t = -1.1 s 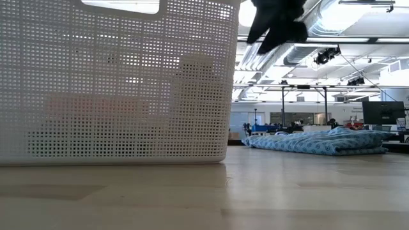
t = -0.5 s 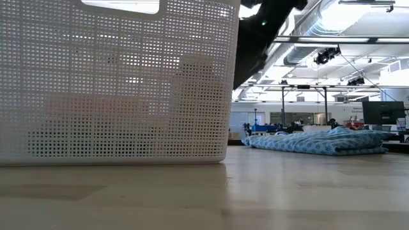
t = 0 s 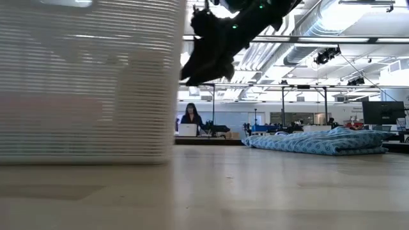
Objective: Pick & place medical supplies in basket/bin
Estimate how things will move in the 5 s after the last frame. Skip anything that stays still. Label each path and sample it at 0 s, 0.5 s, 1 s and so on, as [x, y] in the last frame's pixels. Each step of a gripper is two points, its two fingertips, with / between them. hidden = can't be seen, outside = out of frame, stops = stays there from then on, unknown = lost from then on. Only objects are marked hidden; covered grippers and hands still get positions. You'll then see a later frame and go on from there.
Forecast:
white perforated plastic basket: [88, 80] [79, 79] [76, 79] stops
robot's right gripper: [181, 76]/[187, 83] [157, 71]/[168, 82] [153, 63]/[165, 74] [147, 52]/[158, 67] [162, 4]/[169, 26] outside outside outside outside outside outside

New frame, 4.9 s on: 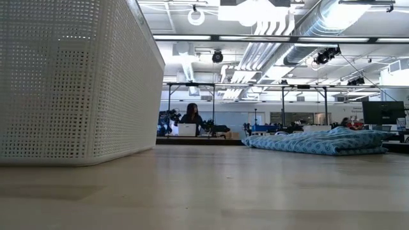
robot's right gripper: outside outside [296, 11]/[296, 11] [310, 27]/[310, 27] [314, 27]/[314, 27] stops

